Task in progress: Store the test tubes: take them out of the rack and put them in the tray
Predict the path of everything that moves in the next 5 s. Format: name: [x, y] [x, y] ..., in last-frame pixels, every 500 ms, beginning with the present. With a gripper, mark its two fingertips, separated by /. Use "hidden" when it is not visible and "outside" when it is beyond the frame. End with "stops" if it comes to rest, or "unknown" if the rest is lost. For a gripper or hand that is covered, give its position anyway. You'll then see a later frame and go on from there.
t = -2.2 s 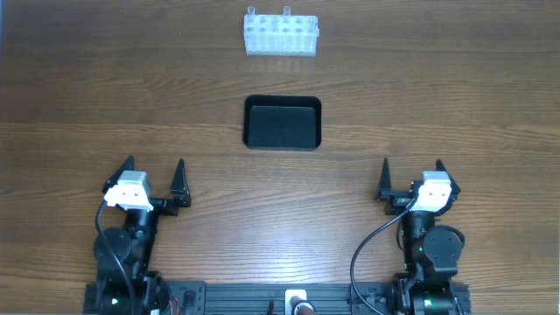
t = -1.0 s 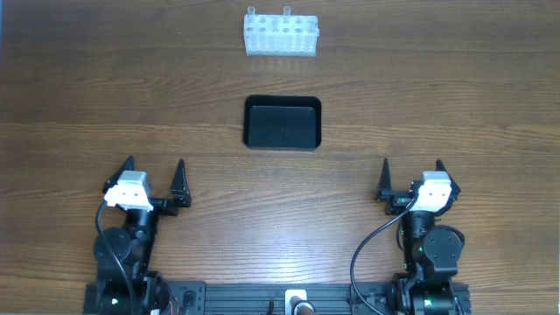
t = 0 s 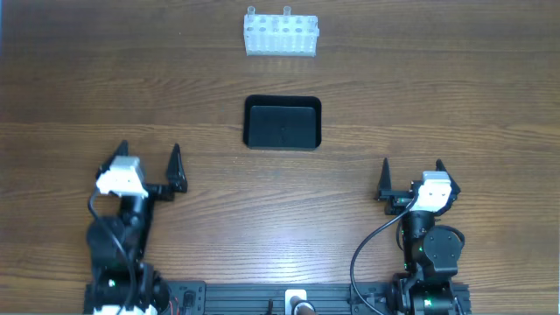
left gripper: [125, 140]/[177, 144] [131, 66]/[188, 70] [181, 36]/[227, 38] [231, 7]/[265, 6] [240, 12]/[262, 12] [248, 18]/[256, 18] [248, 18]/[256, 18] [249, 18]/[256, 18] [249, 18]/[256, 18] [239, 20]/[247, 20] [229, 22]/[237, 22]

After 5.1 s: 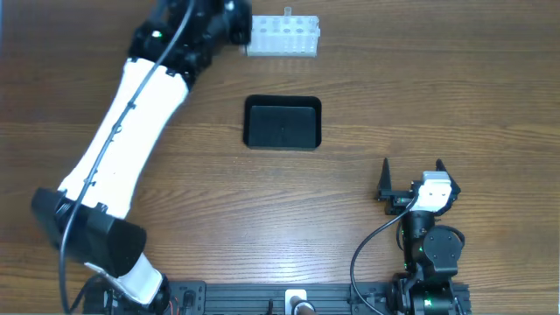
clear test tube: hidden [254, 103] [255, 118] [255, 125] stops
clear test tube: [286, 34] [286, 34] [286, 34] [286, 34] [286, 34] [286, 34] [286, 34] [286, 34] [286, 34] hidden [260, 110]
left gripper: [227, 22]/[235, 23] [249, 89]/[257, 90] [249, 101]/[260, 102] [252, 75]/[266, 76] [268, 23]/[283, 24] [278, 24]/[290, 25] [281, 25]/[290, 25] [283, 25]/[290, 25] [283, 24]/[290, 25] [241, 13]/[249, 14] [252, 72]/[260, 73]

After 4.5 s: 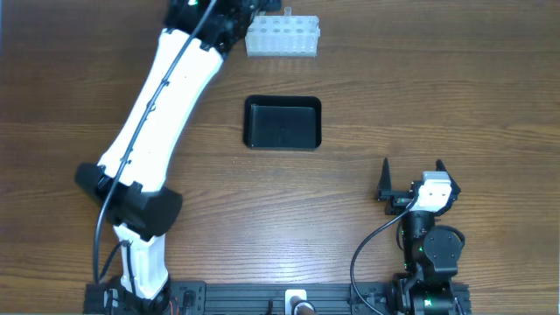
clear test tube: hidden [260, 110] [262, 114] [263, 122] stops
left gripper: [241, 13]/[249, 14] [252, 72]/[260, 73] [258, 99]/[266, 100] [257, 104]/[268, 105] [220, 45]/[249, 45] [152, 29]/[203, 28] [98, 99]/[157, 96] [115, 145]/[166, 144] [125, 157]/[176, 157] stops

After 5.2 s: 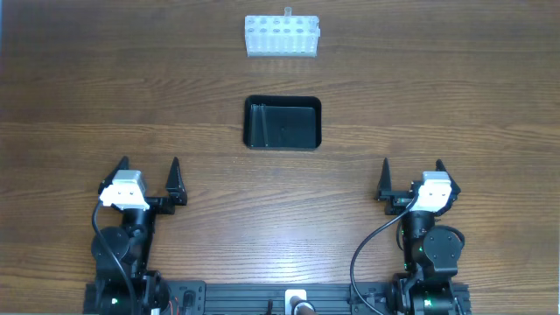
right gripper: [386, 157]/[438, 159] [391, 132]/[446, 134] [373, 99]/[431, 100] [278, 43]/[341, 39] [251, 17]/[310, 17] [259, 16]/[309, 14] [269, 17]/[303, 16] [276, 18]/[298, 17] [283, 18]/[293, 18] stops

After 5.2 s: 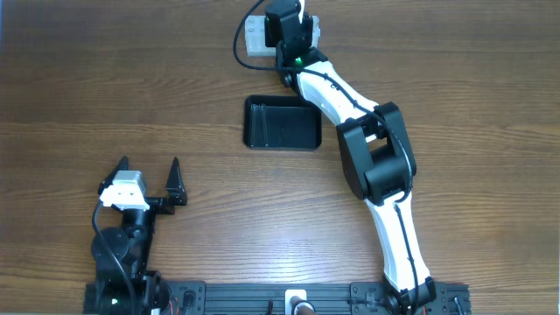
clear test tube: hidden hidden hidden hidden [281, 103] [278, 114] [275, 118] [275, 121] [274, 123] stops
right gripper: [285, 18]/[292, 18] [286, 28]/[294, 28] [287, 38]/[295, 38] [283, 68]/[291, 68] [278, 89]/[286, 89] [275, 100]/[282, 100] [272, 104]/[279, 104] [271, 106]/[278, 106] [270, 108]/[278, 108] [268, 110]/[278, 110] [267, 112]/[278, 112]

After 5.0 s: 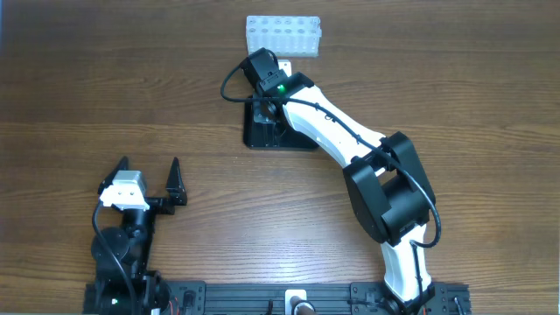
right gripper: [267, 112]/[278, 112] [271, 69]/[304, 69] [276, 27]/[330, 25] [287, 19]/[342, 17] [300, 20]/[344, 20] [315, 26]/[328, 26] [316, 26]/[324, 26] [316, 26]/[324, 26] [316, 26]/[323, 26] [318, 21]/[327, 21] [326, 7]/[335, 7]

